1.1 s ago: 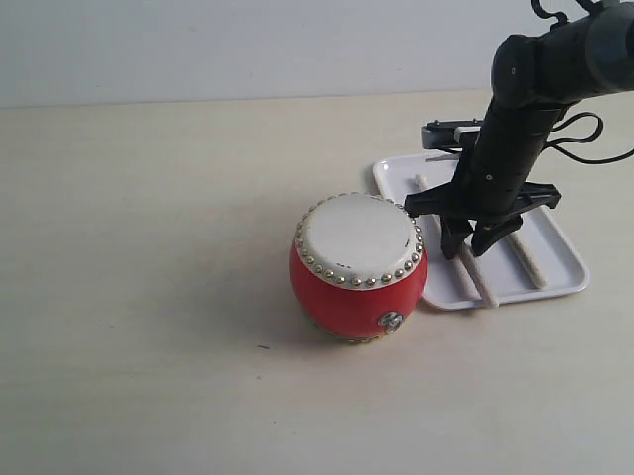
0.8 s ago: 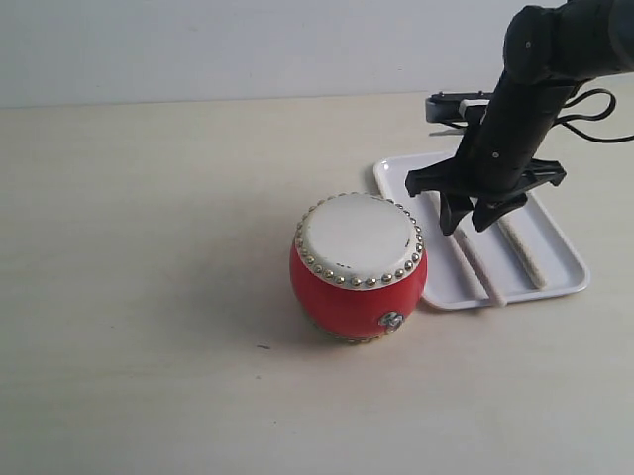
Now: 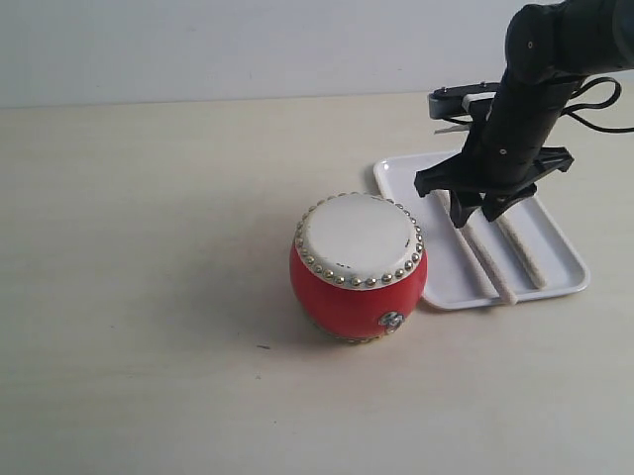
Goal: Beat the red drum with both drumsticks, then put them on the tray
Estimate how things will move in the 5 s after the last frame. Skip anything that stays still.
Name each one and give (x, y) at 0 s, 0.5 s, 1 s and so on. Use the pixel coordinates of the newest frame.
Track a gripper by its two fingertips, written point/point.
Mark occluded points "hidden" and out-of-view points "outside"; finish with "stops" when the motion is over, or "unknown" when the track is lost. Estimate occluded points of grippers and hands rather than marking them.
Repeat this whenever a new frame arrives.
pale wooden drumstick: (472, 238) (472, 238) (465, 217) (462, 224) stops
robot's right gripper: (456, 222)/(489, 217) (462, 243)/(484, 239) (458, 207)/(471, 205) (452, 220)/(476, 217) (481, 122)/(501, 120) (585, 144)/(586, 144) outside outside stops

